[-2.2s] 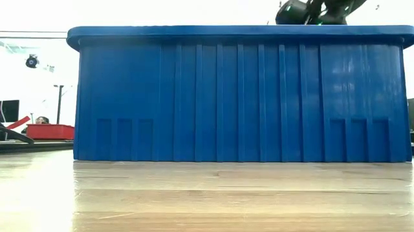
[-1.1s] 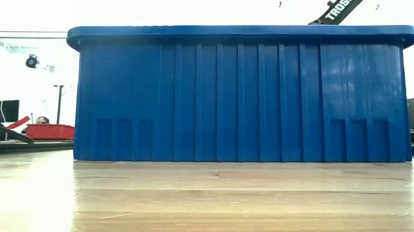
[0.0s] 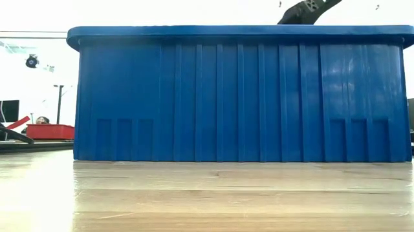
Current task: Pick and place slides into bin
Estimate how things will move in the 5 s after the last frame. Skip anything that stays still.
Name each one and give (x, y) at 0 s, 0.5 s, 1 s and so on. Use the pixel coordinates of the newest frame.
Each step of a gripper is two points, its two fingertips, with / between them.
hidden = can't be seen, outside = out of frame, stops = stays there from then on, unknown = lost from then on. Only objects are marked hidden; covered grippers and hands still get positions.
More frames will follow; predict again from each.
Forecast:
right gripper: (275, 106)/(278, 106) (268, 71)/(272, 71) outside outside outside outside outside outside (271, 44)/(277, 46) (266, 77)/(272, 78) (261, 109)/(268, 110)

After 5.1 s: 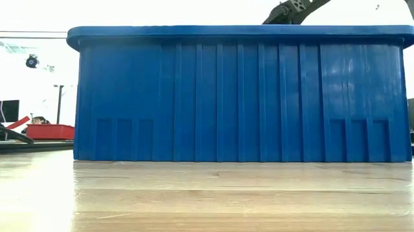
right gripper: (260, 116)/(267, 116) (262, 90)/(265, 90) (272, 58)/(275, 58) (297, 30)/(300, 29) (310, 10)/(313, 10) (321, 7)/(320, 10) (338, 5)/(336, 8) (335, 4)/(333, 7) (334, 9)/(331, 13) (331, 12)/(328, 17) (328, 15)/(325, 19)

